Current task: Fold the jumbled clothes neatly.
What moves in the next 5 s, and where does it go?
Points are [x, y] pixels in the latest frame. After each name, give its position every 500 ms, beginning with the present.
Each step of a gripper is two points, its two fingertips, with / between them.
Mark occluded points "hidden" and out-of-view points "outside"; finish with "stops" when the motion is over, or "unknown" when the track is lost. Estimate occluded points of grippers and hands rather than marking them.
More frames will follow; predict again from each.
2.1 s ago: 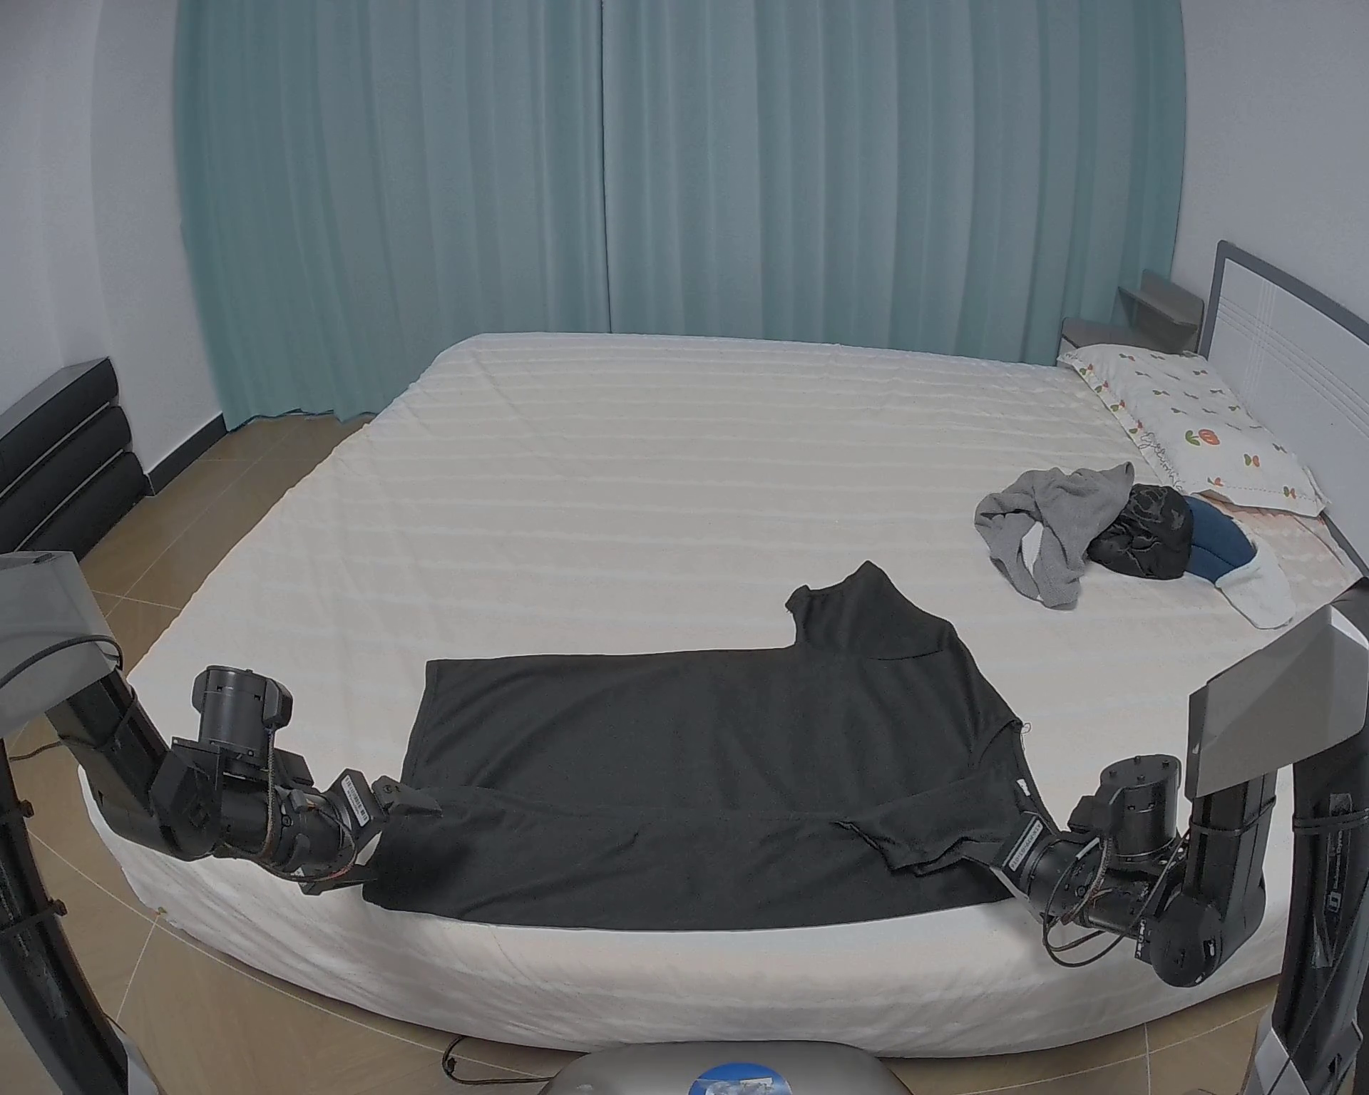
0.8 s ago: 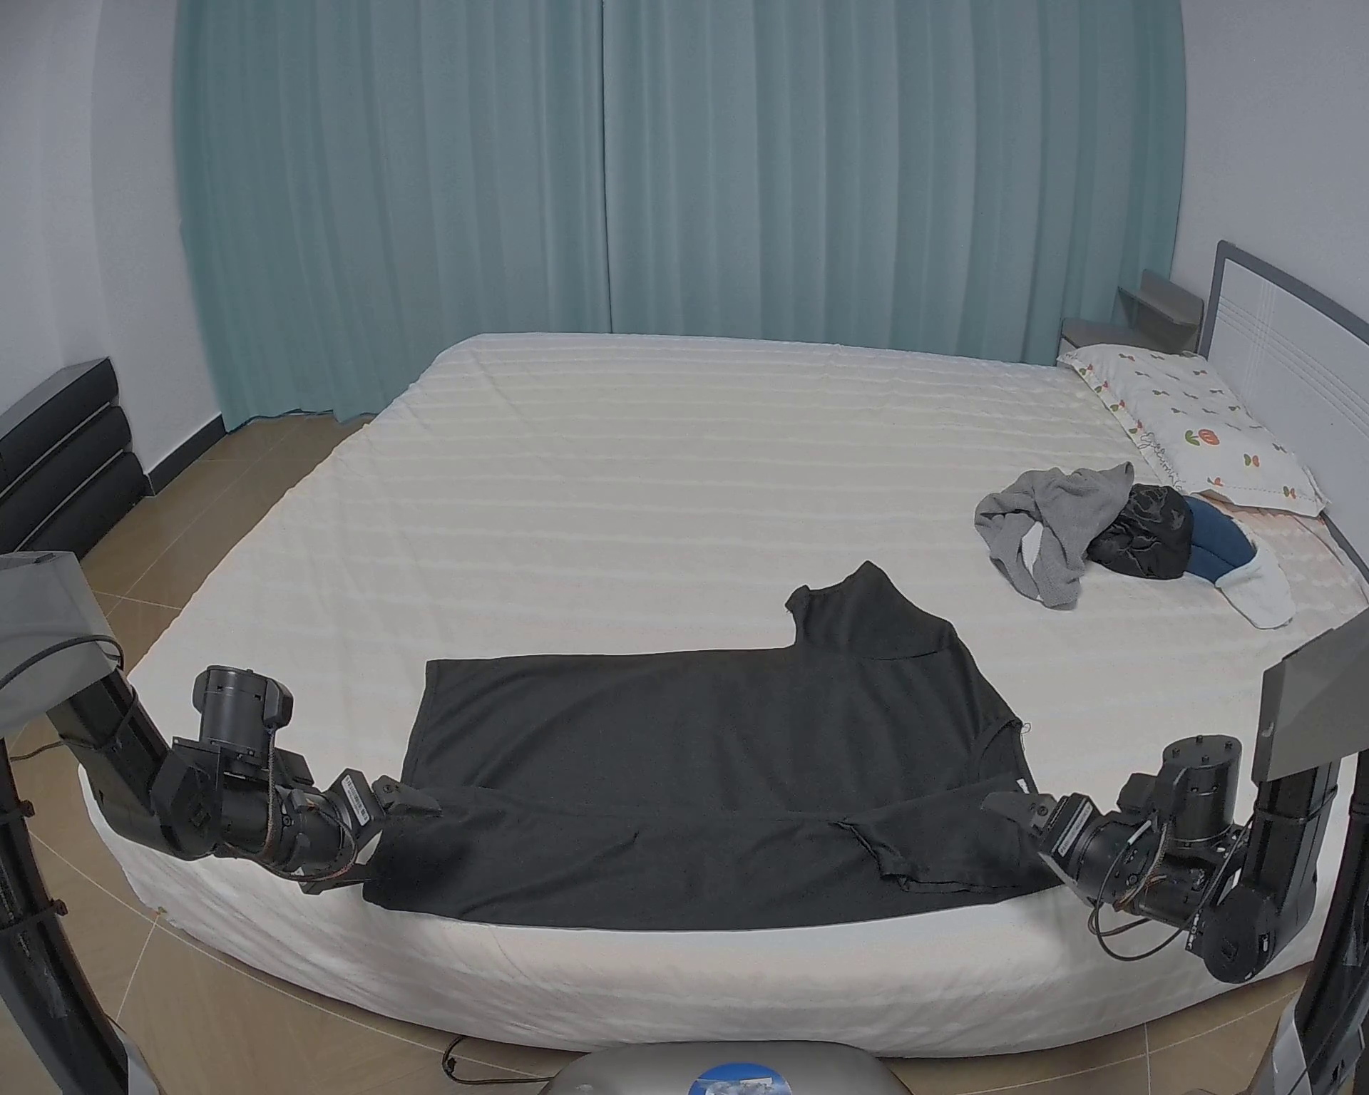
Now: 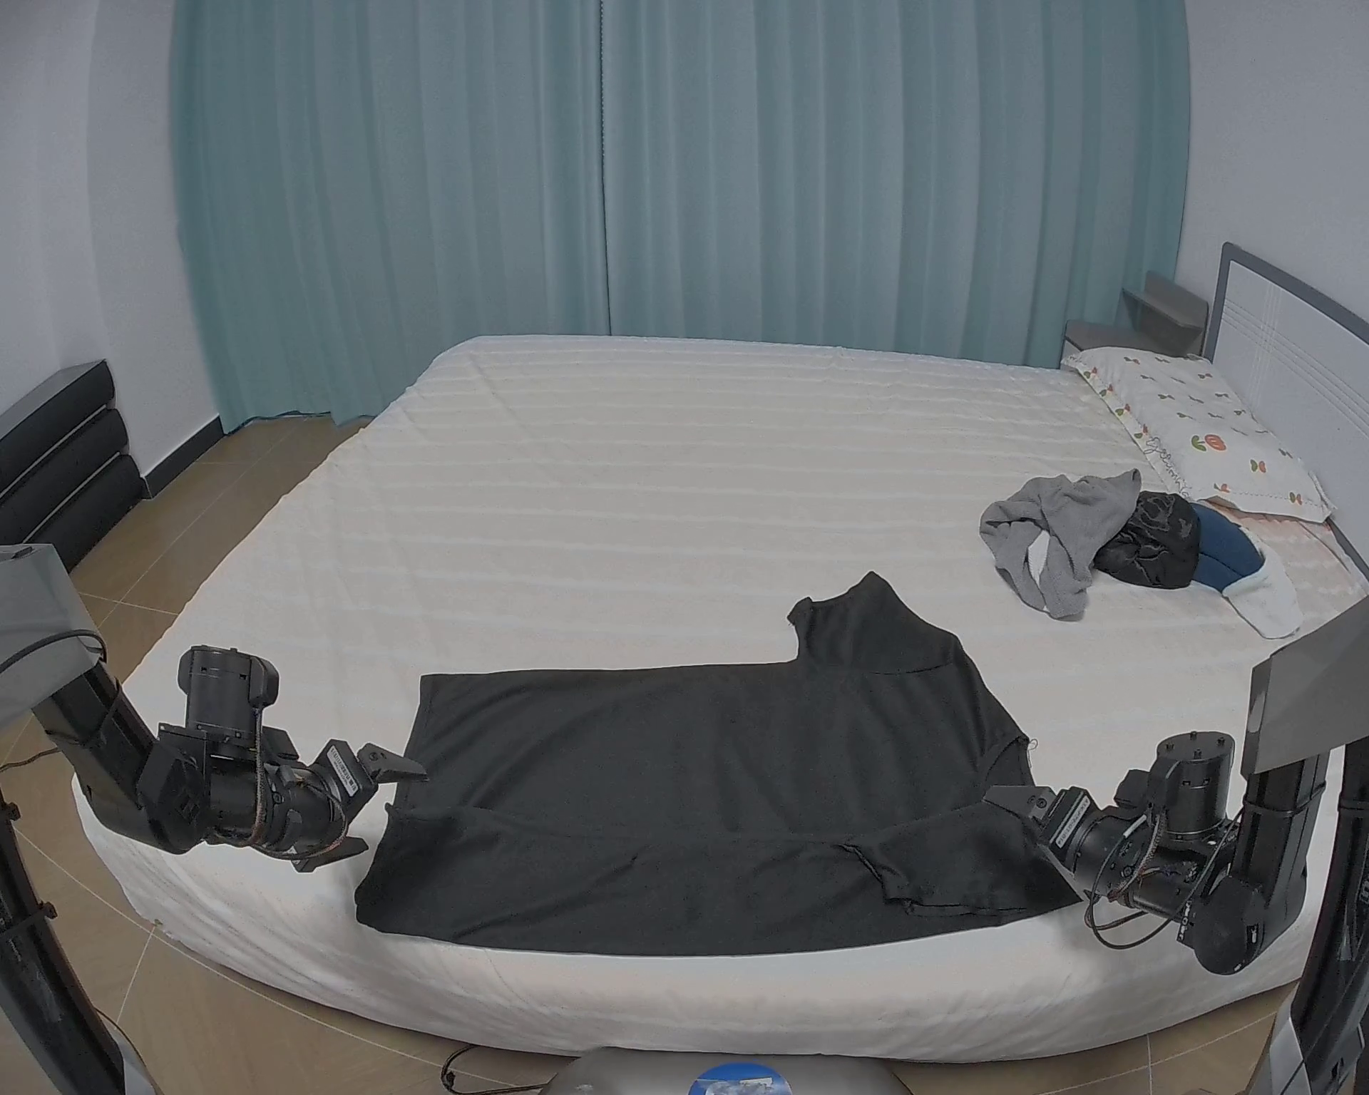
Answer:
black T-shirt: [738, 796] [739, 802] [740, 806] [740, 806] [740, 806] [740, 806] [740, 807] [740, 816] [740, 825] stops
robot's left gripper: [365, 843]/[422, 776] [366, 823]/[430, 774] [379, 827]/[442, 789] [401, 821]/[405, 819] [391, 823]/[395, 820] [390, 823]/[394, 821] [390, 823]/[394, 821] [361, 837]/[423, 797] [348, 814]/[408, 761] [354, 753]/[410, 695] [392, 714]/[449, 665]
robot's right gripper: [994, 785]/[1040, 841] [994, 776]/[1039, 832] [1018, 740]/[1062, 793] [1000, 764]/[1050, 798] [988, 783]/[1032, 806] [1027, 779]/[1030, 781] [1033, 777]/[1036, 779] [1012, 754]/[1054, 791] [1025, 744]/[1061, 792] stops

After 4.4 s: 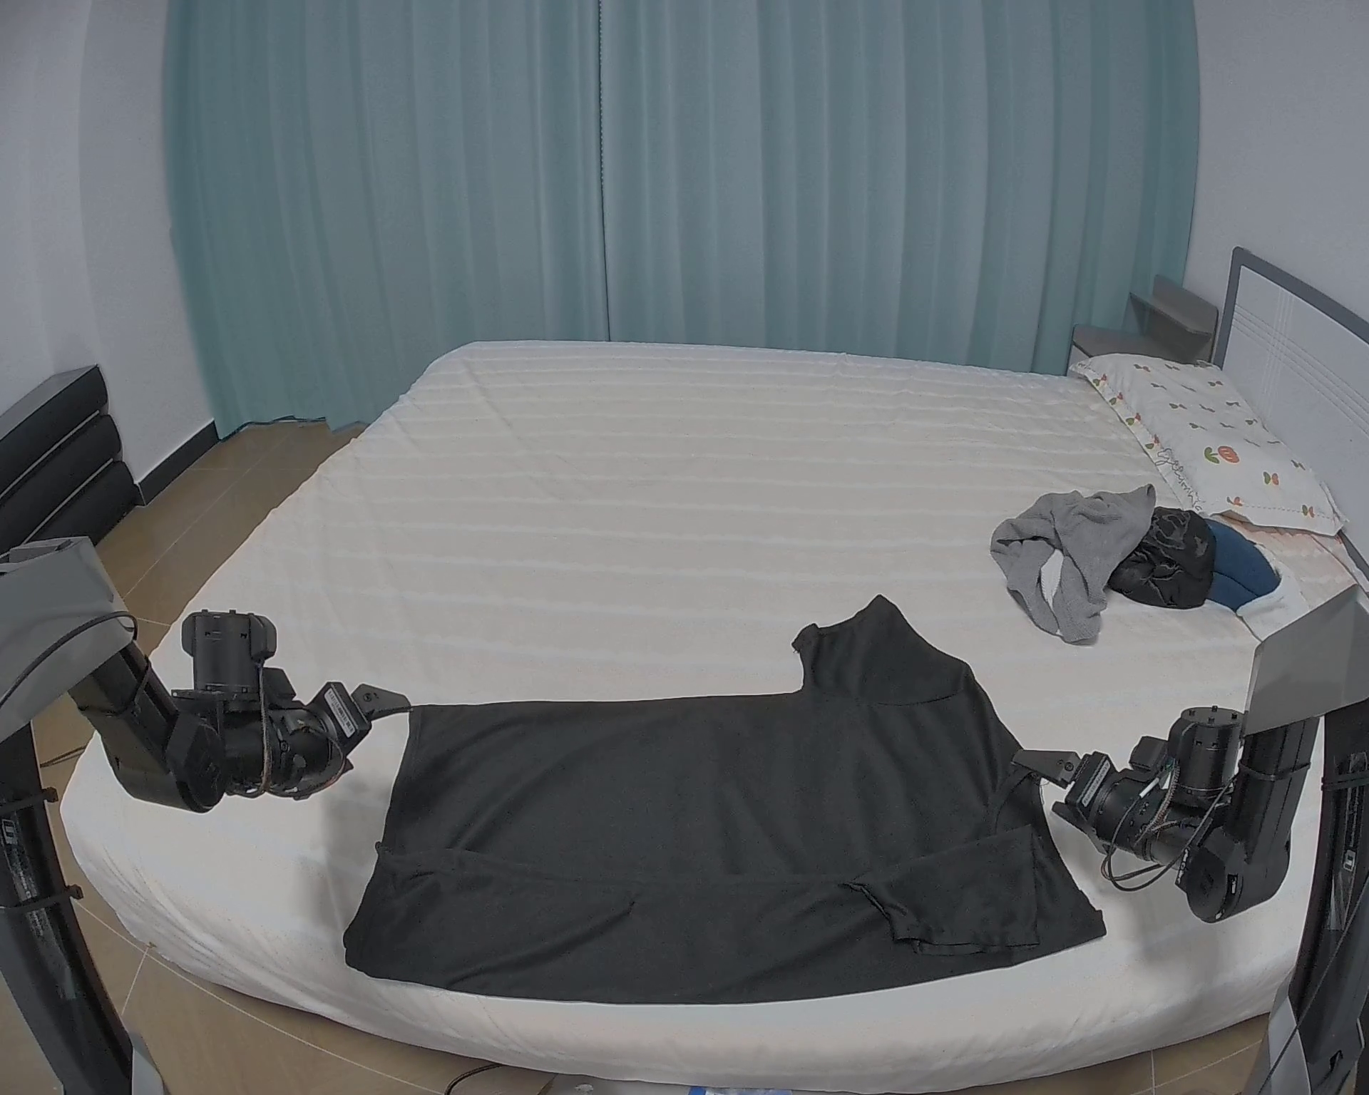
robot's left gripper: [351, 764]/[407, 707] [387, 715]/[444, 664] [404, 726]/[460, 680] [415, 704]/[419, 702] [411, 698]/[414, 695] [410, 703]/[413, 700] [410, 704]/[414, 701] [407, 694]/[410, 691] [395, 674]/[399, 671] stops
robot's right gripper: [1023, 749]/[1059, 797] [1024, 749]/[1059, 799] [1020, 758]/[1055, 808] [1020, 720]/[1056, 770] [981, 643]/[1028, 689] [928, 620]/[983, 659] [943, 640]/[964, 654] [973, 637]/[975, 639] [999, 610]/[1002, 613] [1002, 628]/[1005, 631] [1017, 639]/[1020, 641]

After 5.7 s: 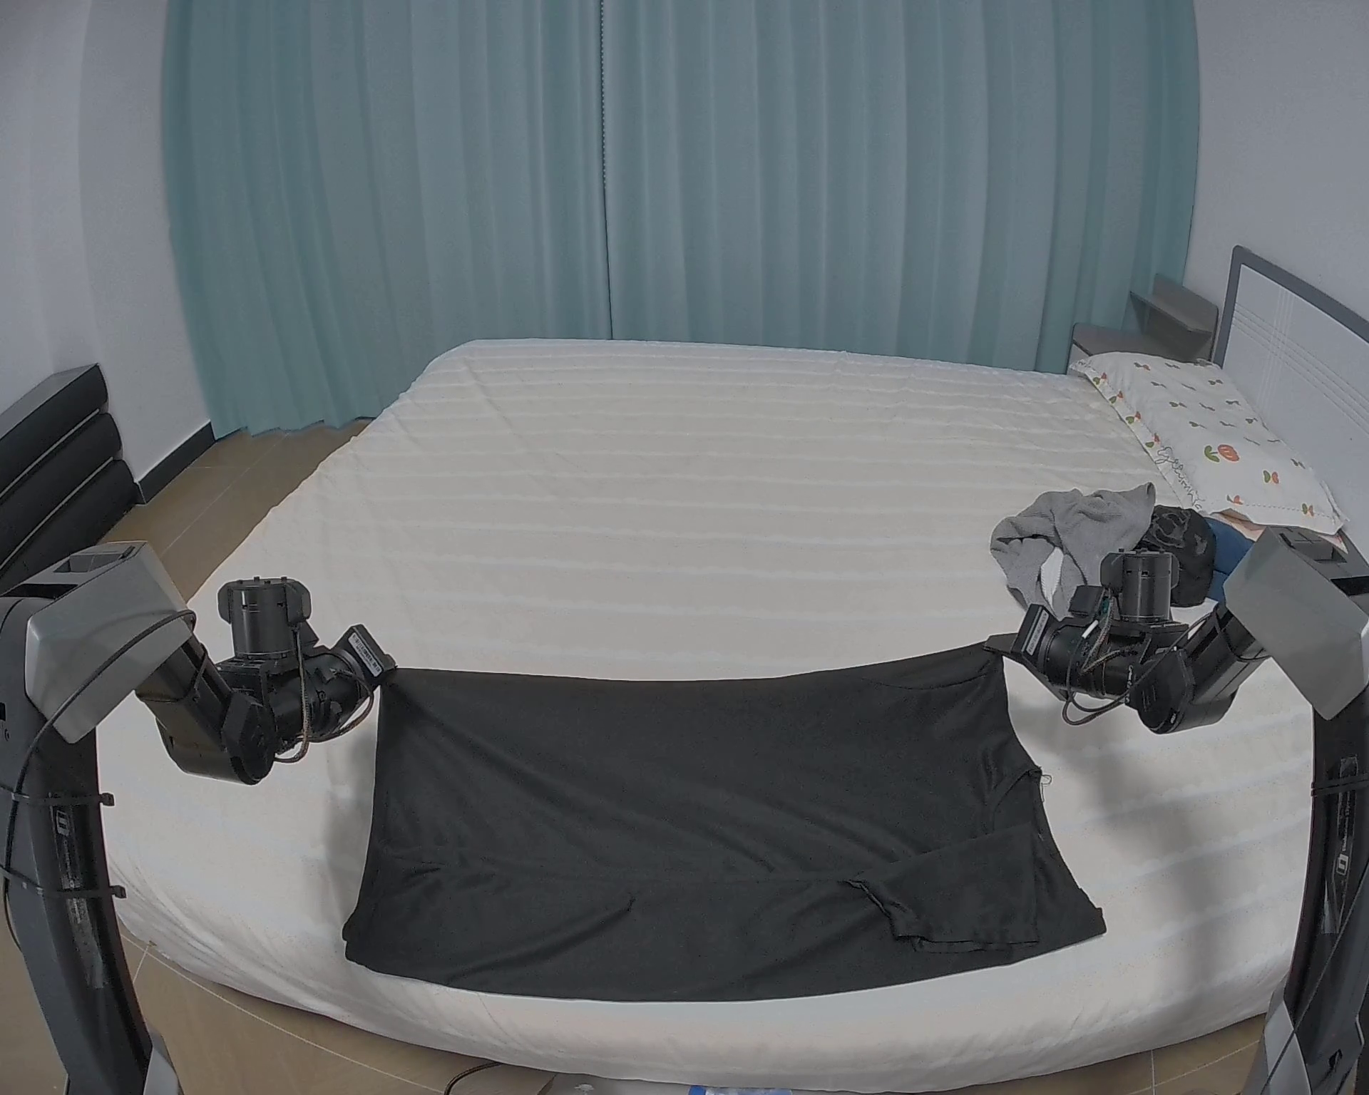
black T-shirt: [725, 826] [725, 832] [727, 858] [729, 875] stops
robot's left gripper: [387, 667]/[390, 663] [385, 670]/[388, 667] [373, 726]/[376, 724] [368, 796]/[372, 795] [370, 833]/[374, 831] [335, 846]/[397, 813] [352, 807]/[406, 757] [387, 790]/[416, 768] [371, 774]/[374, 771] stops
robot's right gripper: [994, 634]/[997, 637] [1007, 652]/[1010, 654] [1025, 703]/[1027, 705] [1047, 785]/[1049, 787] [1047, 829]/[1050, 831] [1032, 763]/[1073, 799] [1016, 716]/[1054, 767] [1015, 729]/[1053, 782] [1015, 728]/[1053, 781] [1001, 726]/[1041, 777] [1028, 747]/[1032, 751]

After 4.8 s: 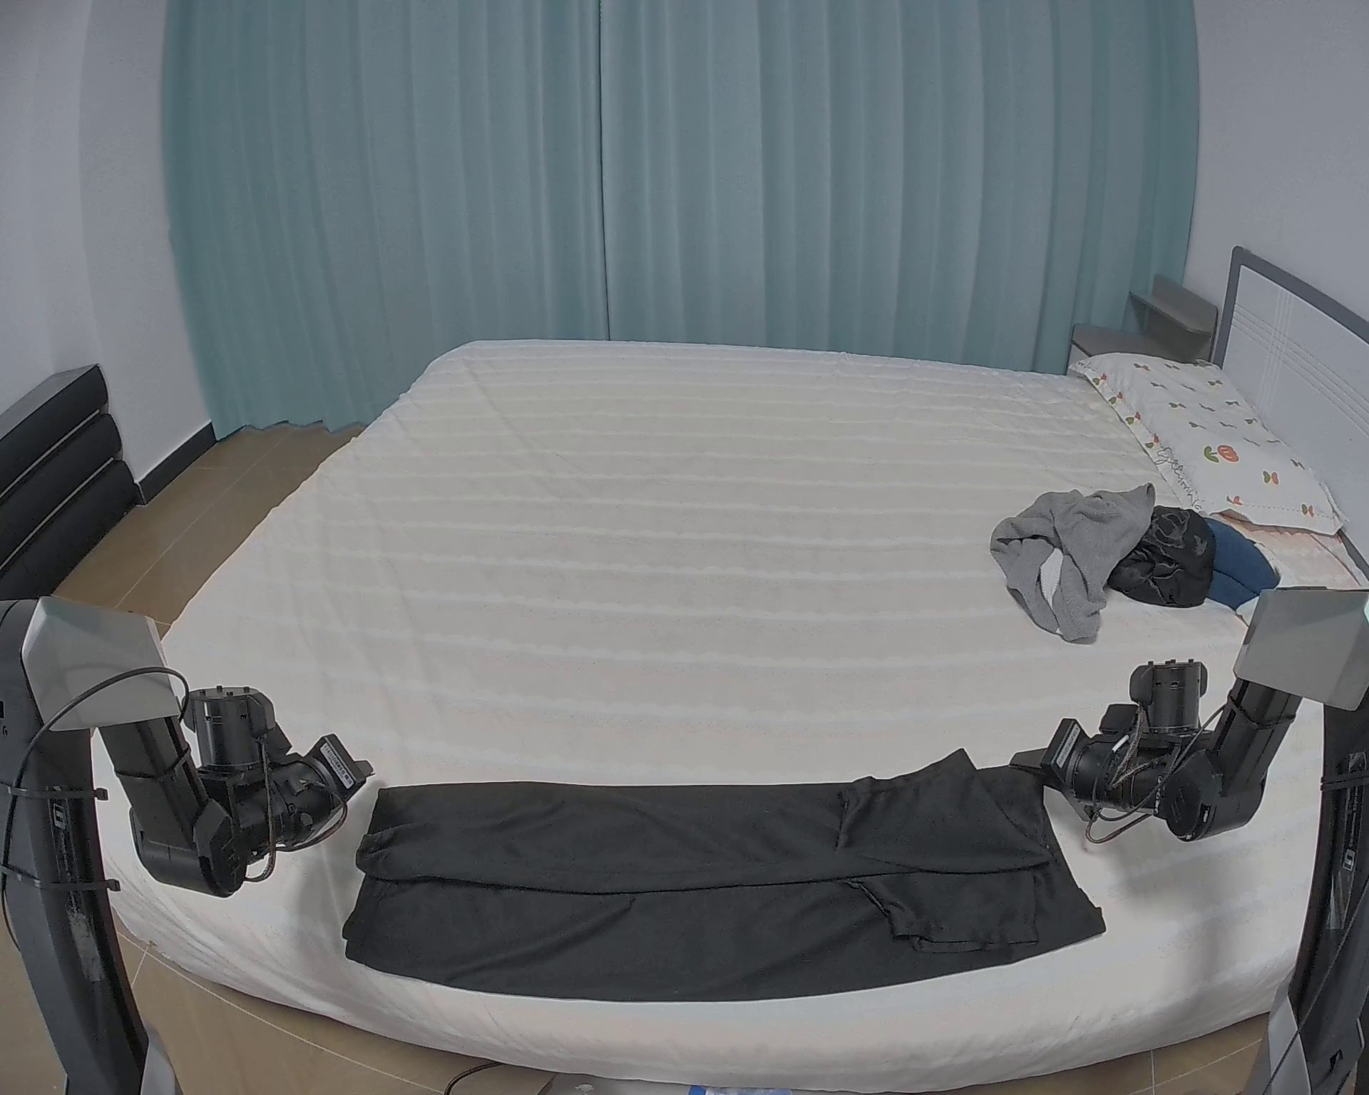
robot's left gripper: [367, 771]/[369, 768] [373, 783]/[383, 774] [378, 799]/[424, 760] [387, 773]/[390, 770] [373, 759]/[376, 756] [353, 790]/[402, 738] [347, 851]/[407, 804] [373, 841]/[407, 816] [377, 820]/[381, 817] [371, 797]/[374, 795] [370, 794]/[373, 791]
robot's right gripper: [1017, 751]/[1024, 759] [1032, 747]/[1035, 752] [1031, 748]/[1034, 753] [1031, 749]/[1034, 754] [1032, 743]/[1035, 748] [1019, 717]/[1053, 764] [1036, 712]/[1074, 768] [1023, 716]/[1064, 772] [1017, 738]/[1067, 794] [1012, 780]/[1072, 830] [1003, 803]/[1069, 847]

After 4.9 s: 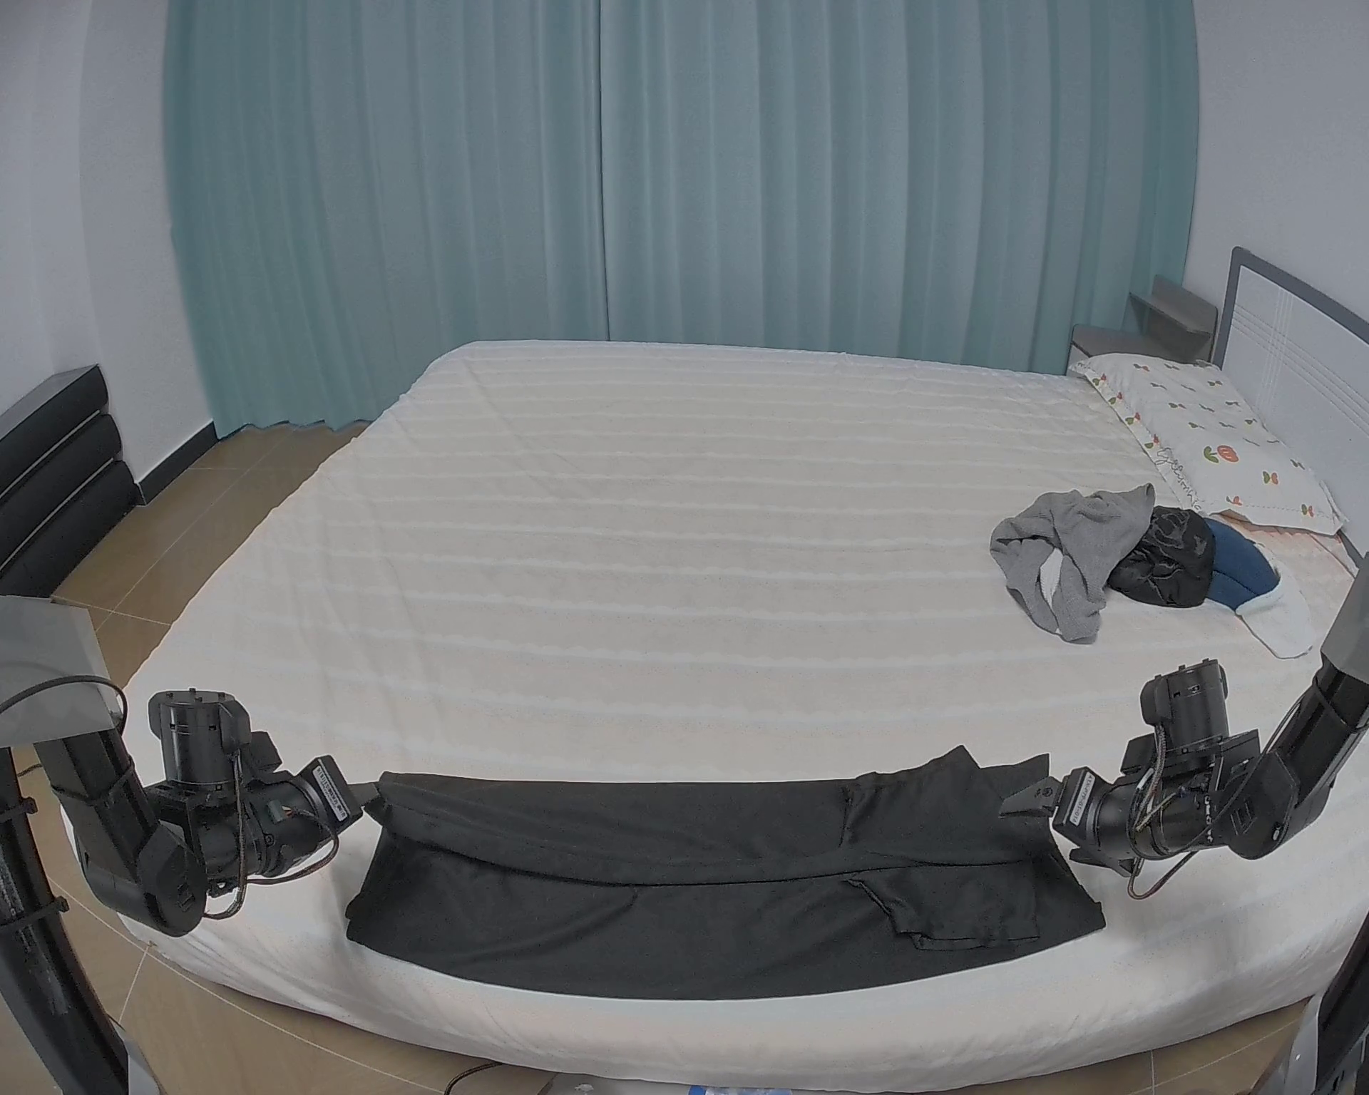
robot's left gripper: [370, 794]/[373, 792] [370, 794]/[373, 791] [370, 767]/[373, 765] [359, 667]/[362, 664] [361, 786]/[365, 784] [357, 835]/[386, 822] [340, 808]/[400, 766] [387, 765]/[425, 736] [394, 762]/[397, 759] stops
robot's right gripper: [1007, 799]/[1073, 844] [1011, 819]/[1036, 836] [1021, 784]/[1024, 787] [1024, 665]/[1026, 668] [1019, 777]/[1022, 780] [1004, 818]/[1020, 829] [1000, 717]/[1054, 769] [997, 716]/[1042, 775] [1010, 709]/[1050, 770] [1027, 738]/[1029, 742] [1029, 730]/[1039, 744]

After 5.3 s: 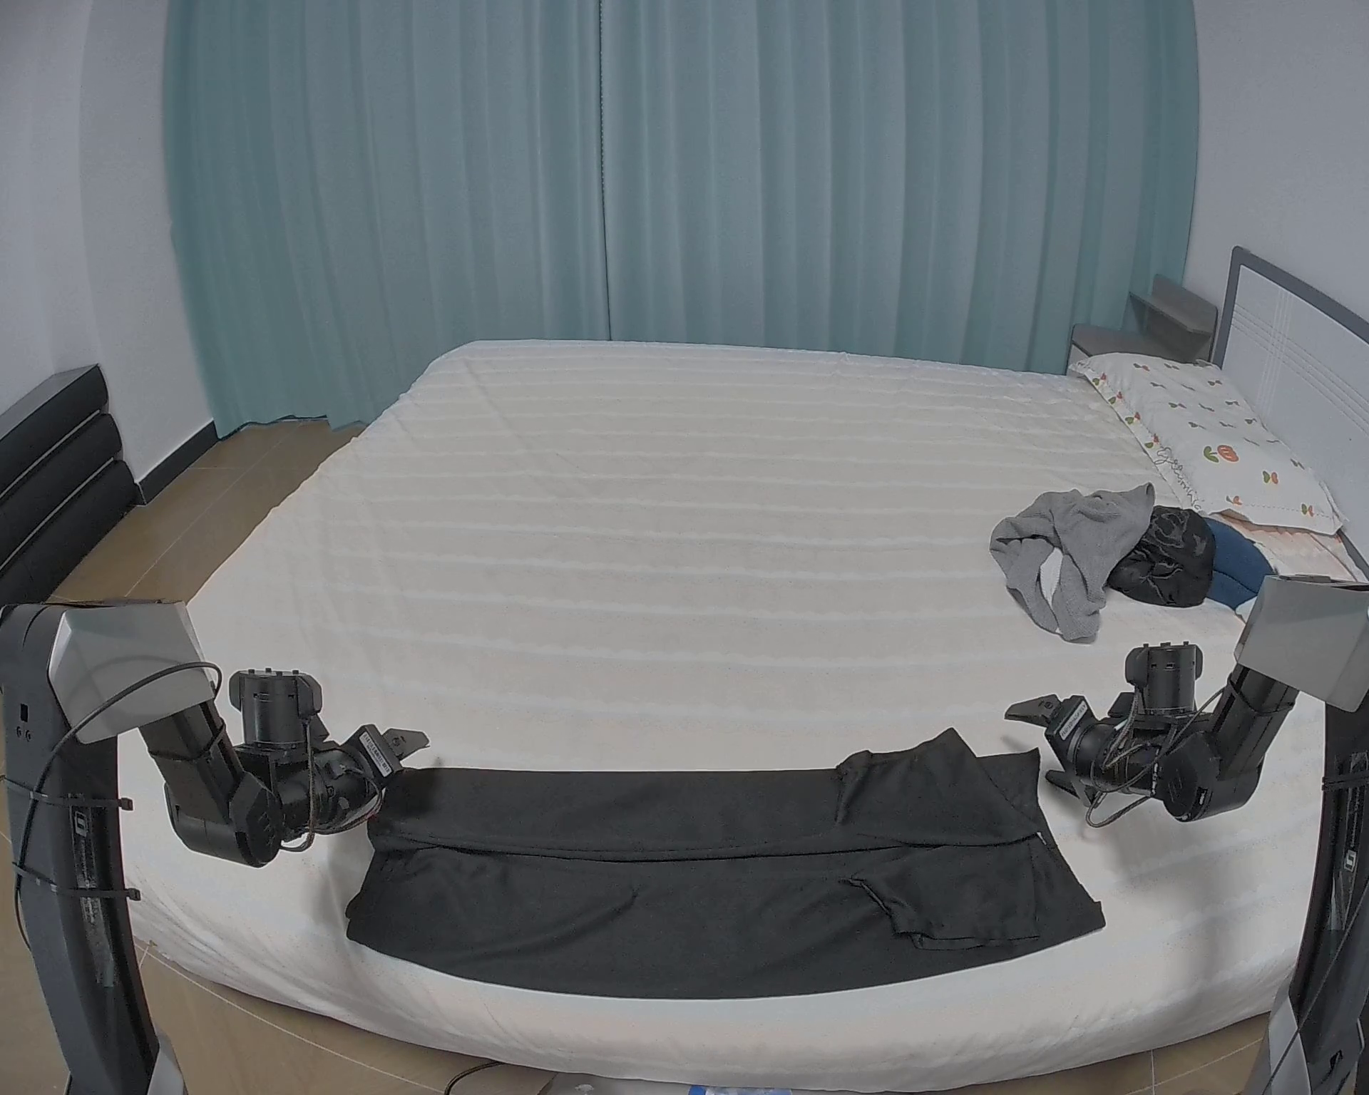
black T-shirt: [729, 868] [729, 868] [727, 808] [727, 798] [727, 787] stops
robot's left gripper: [371, 786]/[421, 743] [347, 798]/[401, 746] [334, 828]/[391, 776] [353, 843]/[413, 795] [373, 856]/[376, 853] [366, 860]/[371, 857] [330, 830]/[396, 781] [368, 752]/[434, 706] [394, 766]/[462, 733] [414, 768]/[449, 753] [421, 751]/[428, 748]

